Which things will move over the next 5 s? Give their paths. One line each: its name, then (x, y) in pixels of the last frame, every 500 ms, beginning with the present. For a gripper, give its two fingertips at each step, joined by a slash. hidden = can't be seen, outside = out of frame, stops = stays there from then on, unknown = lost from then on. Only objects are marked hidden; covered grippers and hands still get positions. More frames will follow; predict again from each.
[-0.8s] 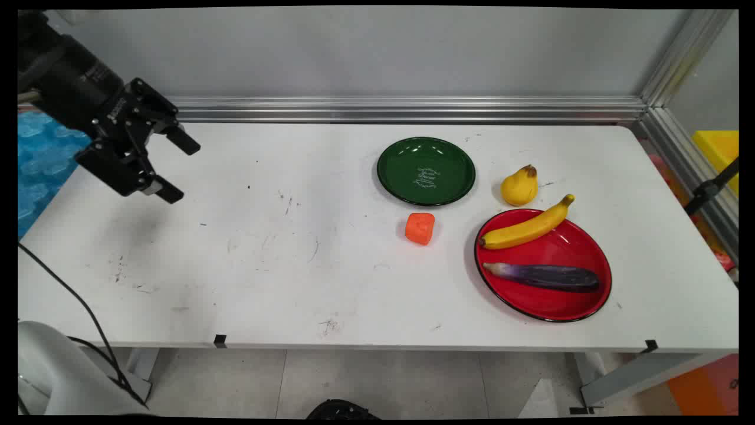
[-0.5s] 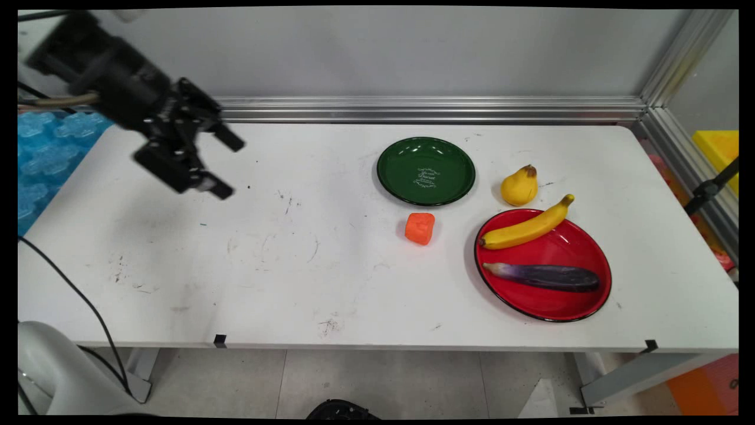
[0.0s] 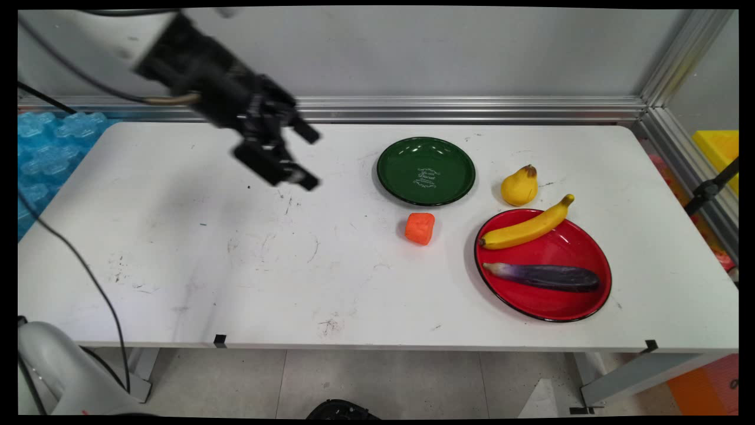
purple eggplant: (546, 277) (546, 277) (546, 277) (546, 277) (546, 277) (546, 277) (547, 277) (549, 271) (545, 251) (498, 237) (447, 240)
black robot gripper: (314, 184)/(316, 138) (438, 193)/(433, 145) (493, 221)/(489, 173) (524, 251)/(521, 203) (530, 276)/(527, 230) (533, 286)/(531, 247) (535, 284)/(533, 258) (536, 278)/(534, 258) (529, 258)/(528, 238) (483, 244)/(482, 225) (431, 247)/(433, 228)

